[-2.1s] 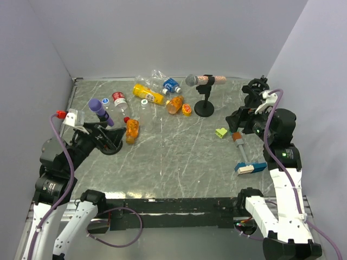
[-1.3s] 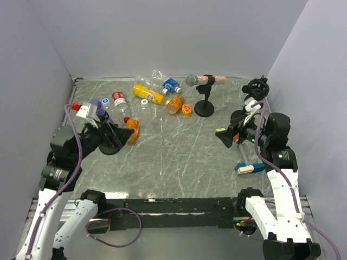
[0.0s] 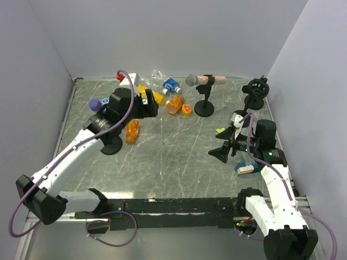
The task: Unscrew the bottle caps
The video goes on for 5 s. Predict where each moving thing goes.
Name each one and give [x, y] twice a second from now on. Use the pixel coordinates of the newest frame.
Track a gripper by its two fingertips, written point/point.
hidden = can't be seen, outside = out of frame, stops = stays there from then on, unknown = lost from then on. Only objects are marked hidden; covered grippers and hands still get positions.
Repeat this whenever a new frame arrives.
clear plastic bottle with white cap: [145, 113] [145, 113] [145, 113] [145, 113] [146, 112] [173, 133] [195, 143] [204, 148] [205, 151] [206, 155] [206, 158]
robot's left gripper: [138, 106]/[158, 106] [139, 102]/[154, 103] [139, 101]/[150, 102] [140, 102]/[149, 103] [143, 102]/[149, 103] [163, 116]/[169, 118] [190, 136]/[195, 139] [189, 139]/[194, 140] [183, 139]/[194, 143] [168, 143]/[174, 164] [182, 145]/[184, 165]
robot's right gripper: [208, 151]/[216, 136] [208, 151]/[216, 136] [208, 151]/[216, 136] [208, 151]/[216, 136] [208, 151]/[216, 136] [209, 156]/[213, 137] [199, 161]/[199, 140] [195, 162]/[196, 147] [195, 159]/[195, 152] [200, 168]/[198, 158] [199, 170]/[196, 160]

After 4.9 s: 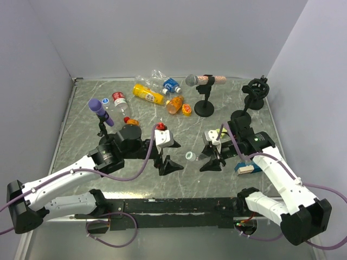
robot's left gripper: [180, 147]/[183, 167] [186, 150]/[187, 161] [188, 154]/[188, 159] [187, 153]/[190, 157] [187, 150]/[191, 150] [176, 149]/[186, 162] [186, 151]/[188, 171] [188, 154]/[189, 166] [189, 152]/[190, 161] [190, 156]/[190, 158] [191, 155]/[193, 158]

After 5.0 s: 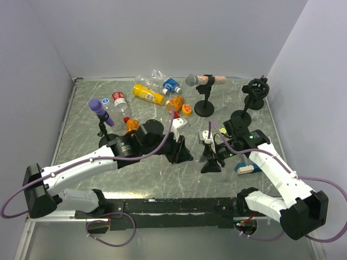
robot's left gripper: [191, 155]/[193, 158] [189, 154]/[192, 153] [171, 156]/[185, 160] [179, 152]/[182, 172] [188, 152]/[189, 166] [190, 156]/[190, 162] [186, 154]/[190, 156] [184, 153]/[194, 154] [169, 152]/[180, 163] [180, 146]/[181, 169] [189, 149]/[189, 163]

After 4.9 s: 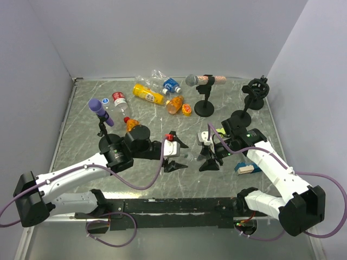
robot's left gripper: [188, 148]/[188, 166] [190, 149]/[189, 163] [190, 153]/[189, 161] [189, 155]/[189, 158] [187, 153]/[191, 153] [184, 151]/[192, 150] [172, 147]/[184, 157] [173, 146]/[176, 169] [184, 145]/[185, 163] [188, 152]/[188, 160] [188, 152]/[189, 158]

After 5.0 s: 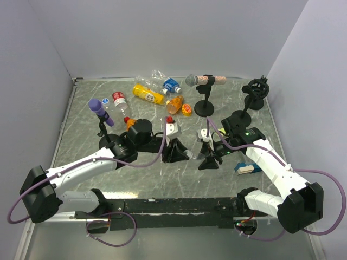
robot's left gripper: [188, 152]/[189, 158] [184, 153]/[188, 153] [183, 152]/[187, 151] [176, 150]/[188, 150] [158, 150]/[166, 165] [170, 143]/[173, 166] [186, 144]/[185, 164] [193, 150]/[193, 162] [194, 147]/[193, 162] [192, 151]/[192, 160] [192, 152]/[193, 155]

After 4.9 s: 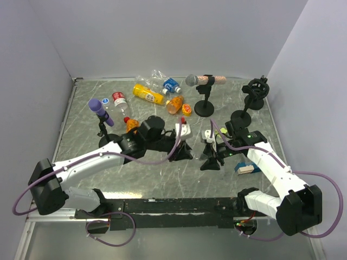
robot's left gripper: [192, 153]/[192, 156] [191, 154]/[194, 154] [189, 152]/[192, 151] [187, 150]/[196, 147] [167, 147]/[176, 160] [179, 142]/[180, 163] [192, 145]/[191, 162] [192, 149]/[191, 161] [191, 154]/[191, 159] [191, 157]/[193, 158] [187, 153]/[197, 153]

